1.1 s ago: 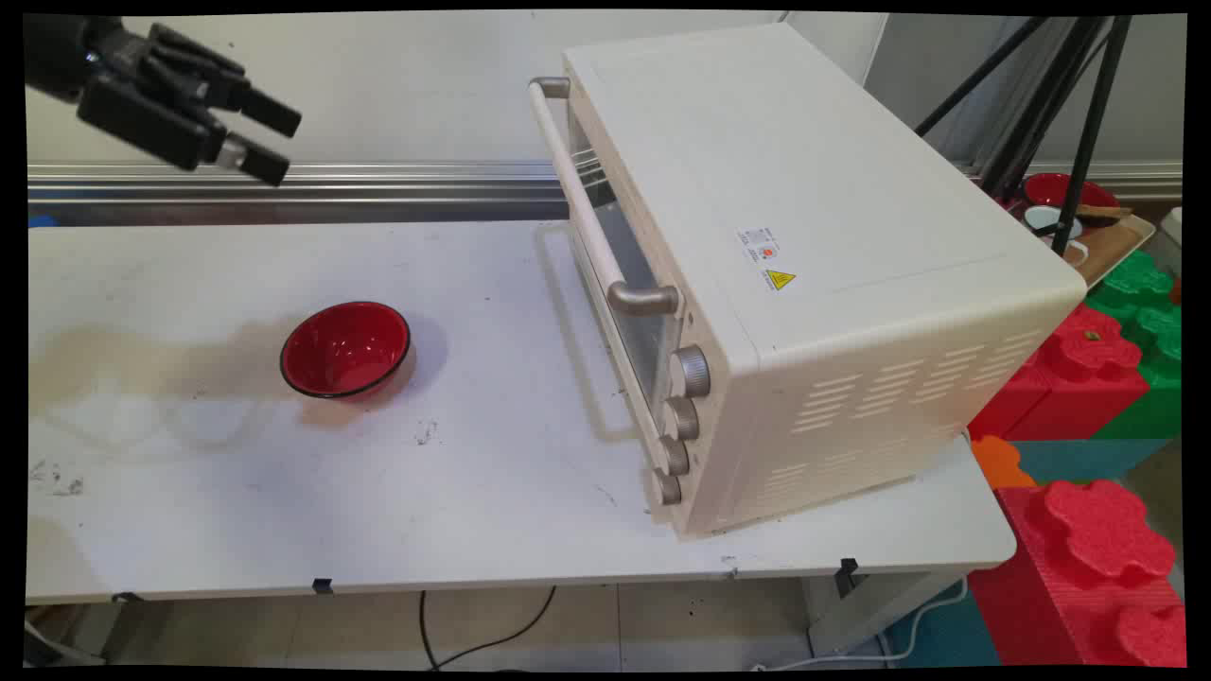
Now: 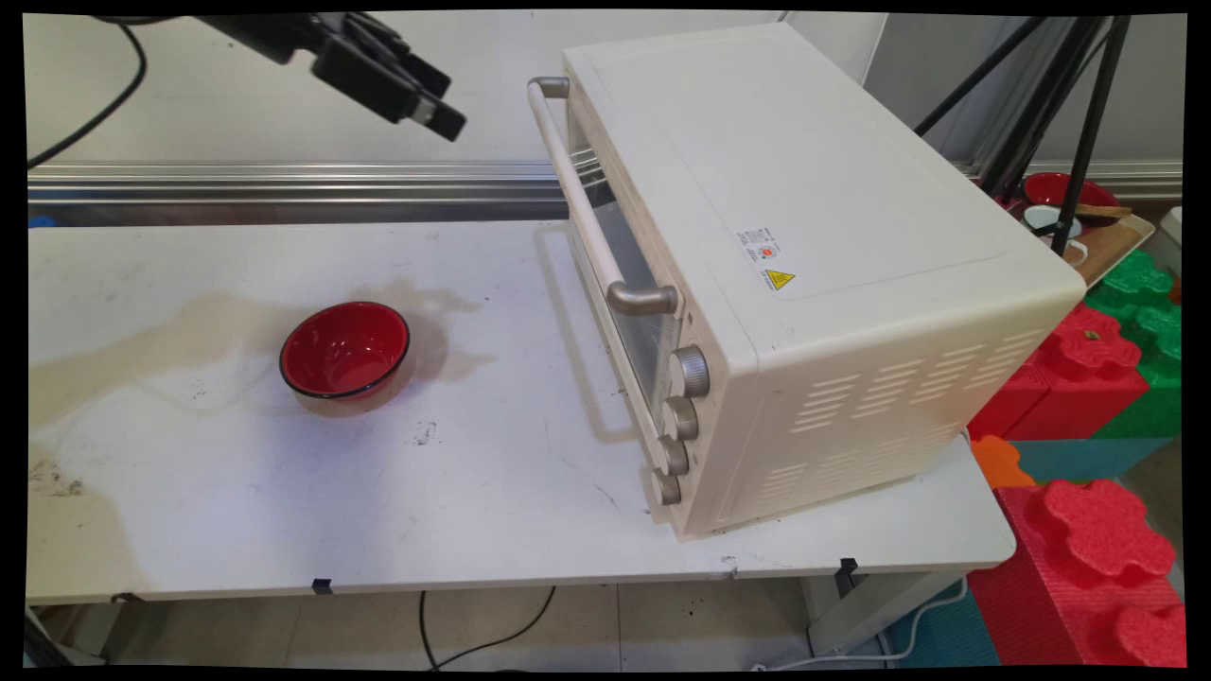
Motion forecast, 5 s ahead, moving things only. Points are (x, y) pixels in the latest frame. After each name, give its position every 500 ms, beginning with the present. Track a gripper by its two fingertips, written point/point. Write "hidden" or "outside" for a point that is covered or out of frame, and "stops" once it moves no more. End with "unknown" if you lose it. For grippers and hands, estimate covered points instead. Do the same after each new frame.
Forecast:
oven door with glass window and handle: (609, 257) (609, 257) (609, 257) (608, 258) (605, 258) (600, 260) (580, 266) (559, 277) (538, 290) (521, 305) (514, 321)
black robot gripper: (460, 129)/(445, 87) (502, 131)/(486, 101) (544, 134)/(527, 115) (574, 143)/(557, 132) (580, 165)/(566, 153) (584, 186)/(571, 173) (546, 204)/(531, 192) (501, 230)/(488, 216) (471, 267)/(458, 254) (446, 306)/(435, 293) (426, 341)/(417, 327)

